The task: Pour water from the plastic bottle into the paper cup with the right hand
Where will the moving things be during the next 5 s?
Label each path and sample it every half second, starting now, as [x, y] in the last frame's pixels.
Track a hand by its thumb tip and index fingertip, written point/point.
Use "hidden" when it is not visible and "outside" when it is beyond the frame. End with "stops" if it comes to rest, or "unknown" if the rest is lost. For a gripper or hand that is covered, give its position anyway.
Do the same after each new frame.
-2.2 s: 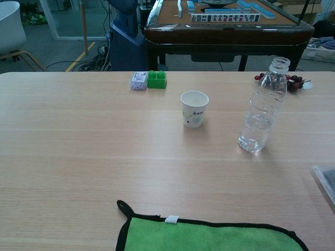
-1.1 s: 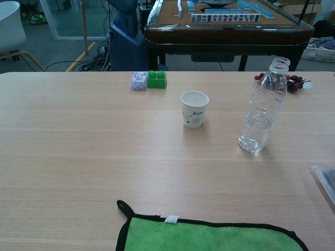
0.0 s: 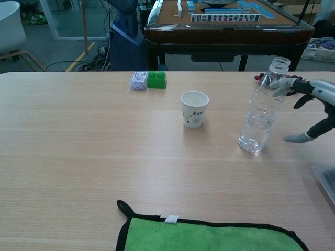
clear plastic water bottle: [263, 108] [259, 107] [256, 108] [254, 110] [253, 103] [250, 90] [245, 80] [239, 75] [240, 80] stops
five-fingered robot hand: [284, 139]/[270, 86] [269, 137]/[257, 88] [258, 141]/[248, 99] [253, 142]/[245, 107] [251, 133]/[246, 101] [250, 119]/[245, 88] [249, 106]/[243, 76] [248, 96]/[239, 69] [252, 98]/[240, 73] [254, 97]/[239, 73] [257, 94]/[239, 72]

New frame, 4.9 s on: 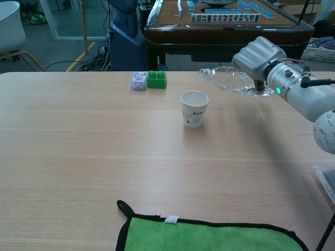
clear plastic water bottle: [238, 81] [238, 79] [238, 79] [235, 79] [236, 77] [237, 77] [239, 79] [241, 84] [242, 86] [245, 85] [257, 91]
five-fingered robot hand: [257, 94]/[239, 72] [259, 91]/[239, 71] [260, 89]/[238, 71] [257, 88]/[235, 70] [261, 85]/[236, 68] [262, 84]/[238, 68] [263, 87]/[239, 70] [263, 96]/[243, 75] [256, 103]/[243, 79] [250, 108]/[244, 81] [256, 118]/[254, 90]

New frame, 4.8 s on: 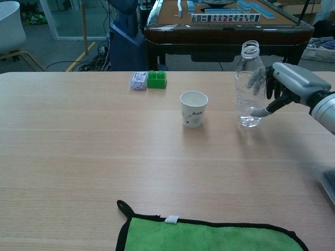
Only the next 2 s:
clear plastic water bottle: [250, 86] [265, 97] [267, 101] stops
five-fingered robot hand: [251, 113]/[248, 85] [262, 126]/[260, 96] [265, 137]/[260, 97] [281, 136]/[273, 86] outside

